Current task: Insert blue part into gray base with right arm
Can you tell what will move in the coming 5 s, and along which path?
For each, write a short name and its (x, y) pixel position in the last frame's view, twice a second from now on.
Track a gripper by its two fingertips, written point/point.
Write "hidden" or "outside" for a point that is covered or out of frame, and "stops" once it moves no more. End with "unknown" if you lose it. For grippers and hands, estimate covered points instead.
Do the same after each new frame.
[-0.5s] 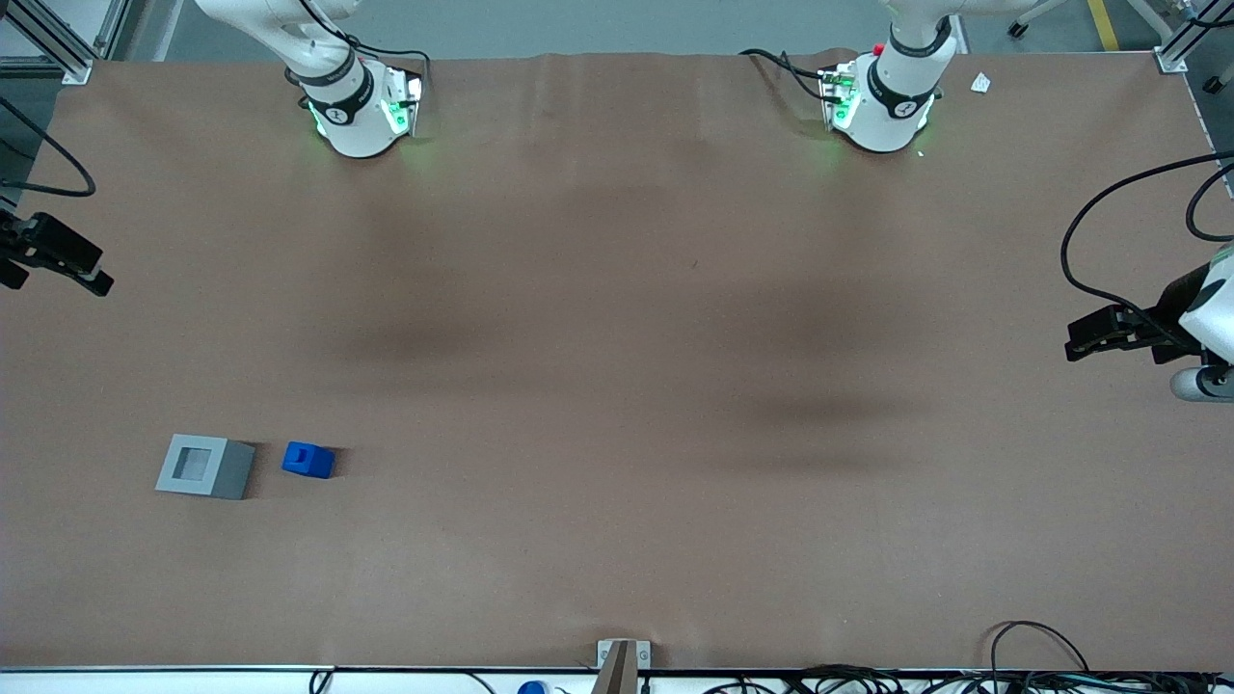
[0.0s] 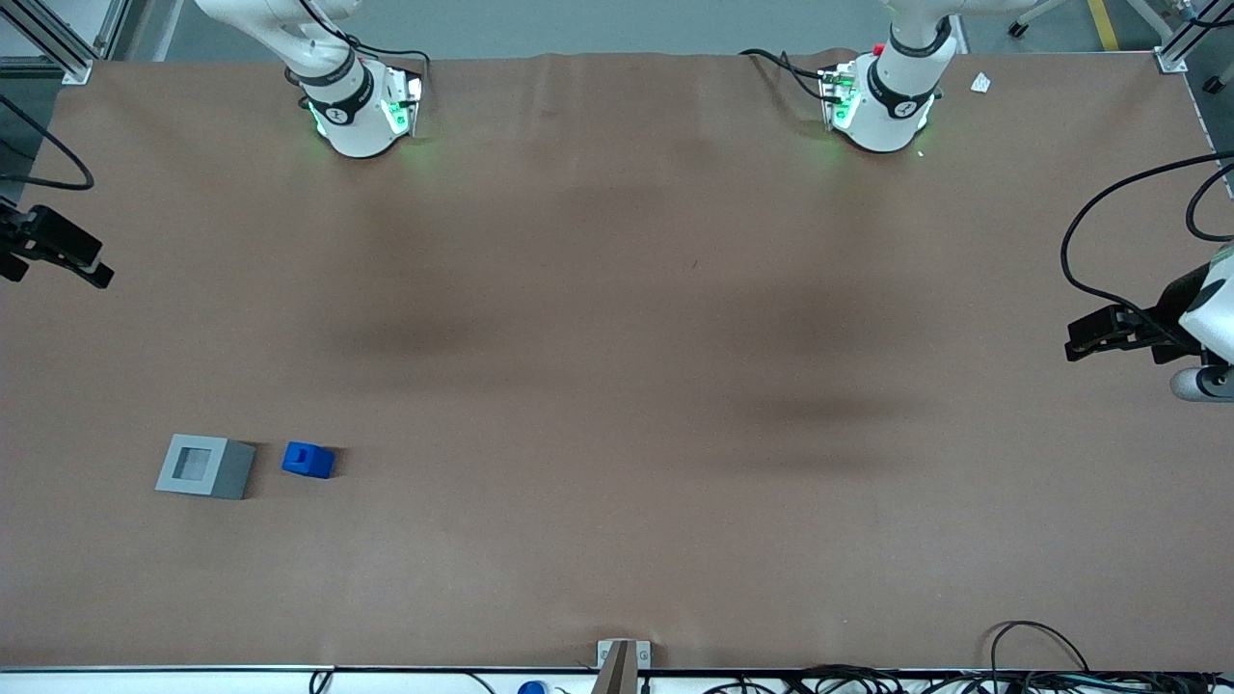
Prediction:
blue part: (308, 461) (308, 461) (308, 461) (308, 461) (308, 461) (308, 461) (301, 458) (293, 455) (279, 452) (233, 443) (196, 443)
gripper: (28, 276)/(106, 281) (34, 266)/(112, 268) (42, 279)/(114, 284) (99, 359)/(162, 366) (195, 429)/(254, 431) (255, 450)/(307, 452) (273, 455)/(323, 460) (293, 468)/(320, 470) (253, 457)/(281, 460) (216, 445)/(244, 449) (176, 448)/(206, 451)

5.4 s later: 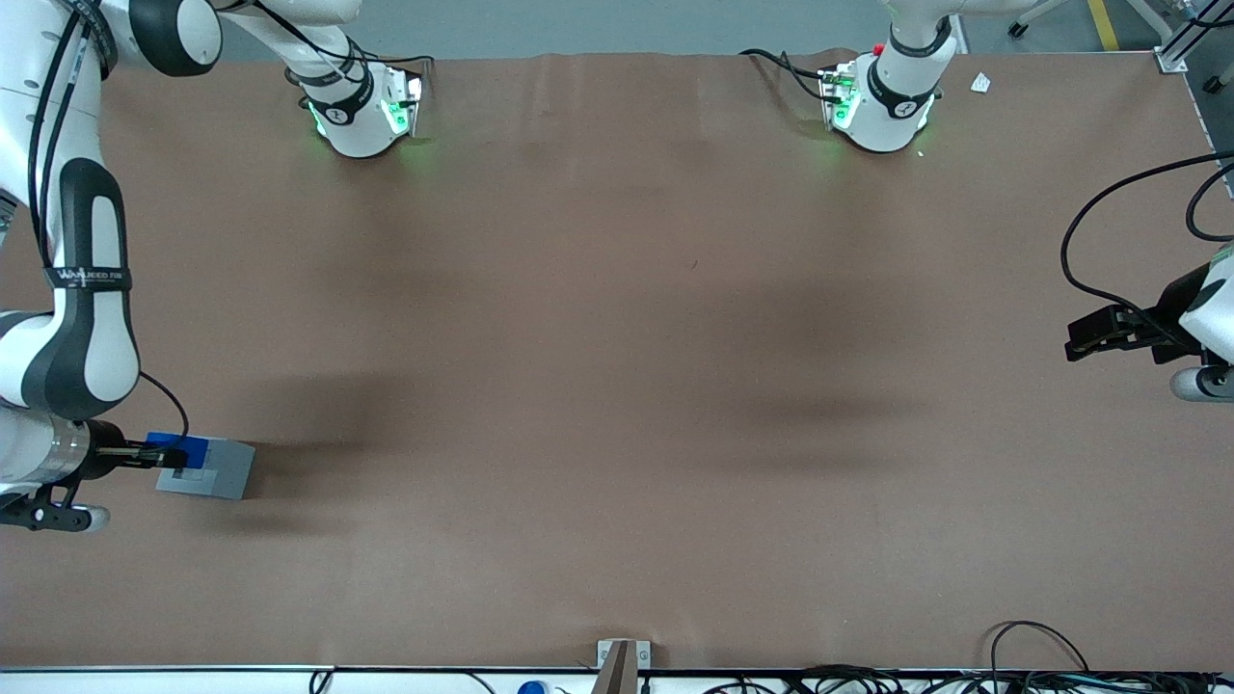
gripper: (152, 456)/(183, 459) (150, 459)/(181, 462) (151, 465)/(181, 469) (155, 464)/(185, 468) (154, 462)/(183, 466) (154, 466)/(183, 470) (157, 467)/(188, 471) (136, 470)/(190, 477) (80, 451)/(141, 460) (18, 393)/(87, 401) outside/(63, 326)

